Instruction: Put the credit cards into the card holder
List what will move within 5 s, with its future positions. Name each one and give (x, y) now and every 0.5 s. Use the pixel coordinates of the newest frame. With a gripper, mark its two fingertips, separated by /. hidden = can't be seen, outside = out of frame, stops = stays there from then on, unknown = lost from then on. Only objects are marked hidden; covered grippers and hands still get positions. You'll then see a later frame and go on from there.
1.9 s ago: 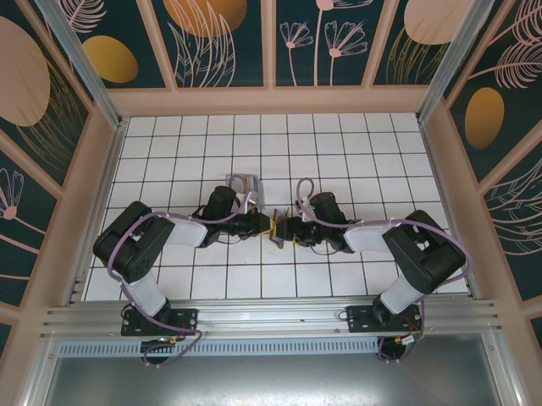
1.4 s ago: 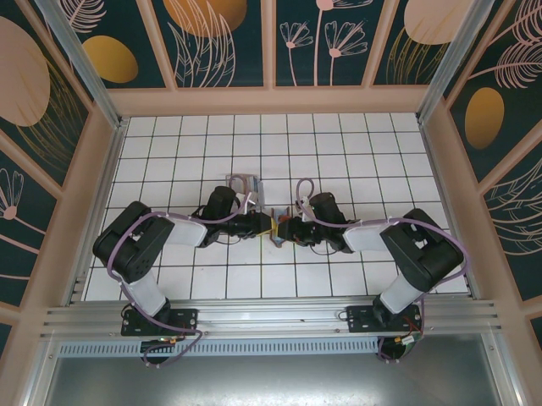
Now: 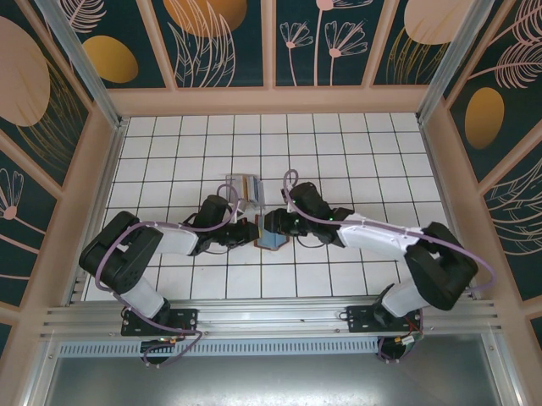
robot's left gripper: (260, 235)/(262, 234) (260, 235)/(261, 235) (261, 224)/(261, 224) (261, 226)/(261, 226) (262, 229)/(262, 229) (255, 233)/(261, 230) (251, 240)/(254, 238) (253, 238)/(254, 238) stops
robot's right gripper: (265, 223)/(273, 224) (260, 229)/(265, 230) (267, 241)/(277, 240) (286, 225)/(298, 227) (270, 210)/(278, 212) (276, 232)/(284, 234) (273, 230)/(282, 232) (261, 210)/(275, 211) (251, 197)/(268, 197) (248, 191)/(266, 191) (254, 187)/(265, 186)

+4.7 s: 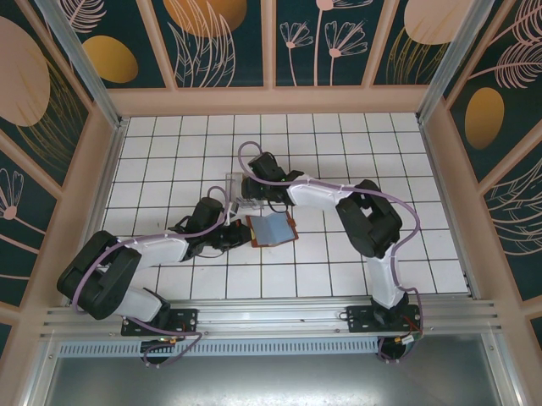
clear plastic card rack: (246, 190) (251, 189) (251, 189) (250, 190) (250, 190) (250, 190) (250, 189) (253, 189) (259, 188) stops
robot's right gripper: (248, 189)/(265, 189) (256, 185)/(268, 184) (255, 185)/(266, 184) (240, 179)/(258, 177) (241, 181)/(260, 178) (244, 181)/(262, 178) (237, 183)/(258, 178) (247, 185)/(265, 180) (253, 180)/(269, 175) (256, 178)/(268, 175) (257, 177)/(269, 173)

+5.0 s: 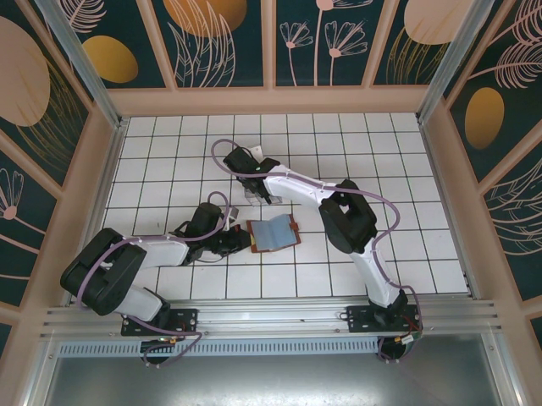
blue credit card: hidden hidden (253, 181) (254, 180) (255, 180) (255, 180) (255, 180) (254, 180) (253, 180) (265, 198) (276, 216)
robot's right gripper: (257, 177)/(269, 173) (257, 172)/(269, 169) (263, 172)/(268, 171) (262, 173)/(272, 171) (269, 174)/(281, 176) (260, 173)/(271, 175) (258, 176)/(267, 179) (258, 179)/(266, 181) (260, 178)/(260, 179) (261, 172)/(261, 172) (284, 219)/(284, 219)

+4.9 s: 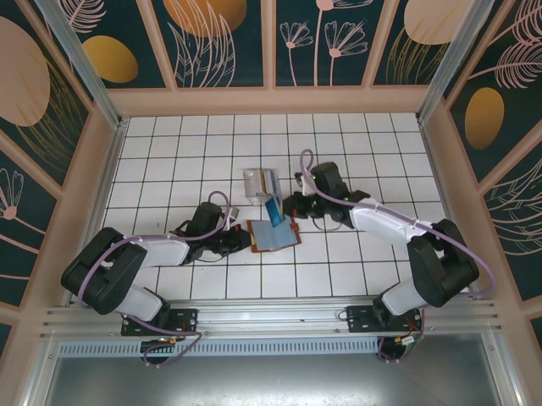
brown card holder with clear sleeves: (274, 233) (274, 231) (272, 231) (270, 231) (268, 230) (266, 229) stops
blue credit card: (274, 211) (281, 233) (278, 232) (275, 231) (272, 230) (268, 228) (261, 227) (254, 228) stops
robot's right gripper: (281, 208)/(281, 208) (288, 230)/(288, 230) (286, 229)/(286, 229) (283, 230)/(283, 230) (281, 228)/(281, 228) (276, 226)/(276, 226) (267, 226)/(267, 226) (263, 226)/(265, 226) (265, 226)/(265, 226) (262, 225)/(262, 225) (264, 213)/(271, 213)

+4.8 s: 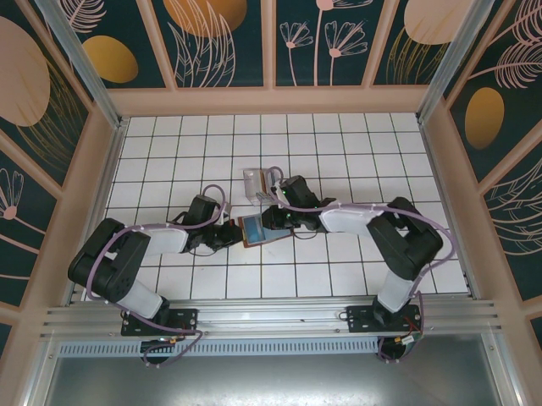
robot's right gripper: (263, 221)/(267, 221) (272, 222)/(283, 222) (276, 227)/(284, 228) (267, 228)/(275, 228) (253, 226)/(260, 227) (257, 199)/(271, 200) (252, 176)/(273, 174) (256, 180)/(276, 175) (264, 177)/(281, 173) stops

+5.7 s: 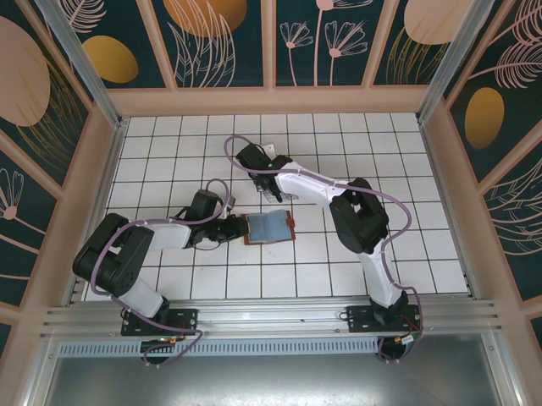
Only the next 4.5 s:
robot's right gripper: (274, 175)/(274, 175) (275, 179)/(276, 179) (286, 203)/(287, 203) (276, 220)/(277, 220) (279, 223)/(279, 223) (280, 225)/(280, 225) (280, 224)/(280, 224) (283, 224)/(283, 224) (281, 223)/(281, 223) (279, 226)/(279, 226)

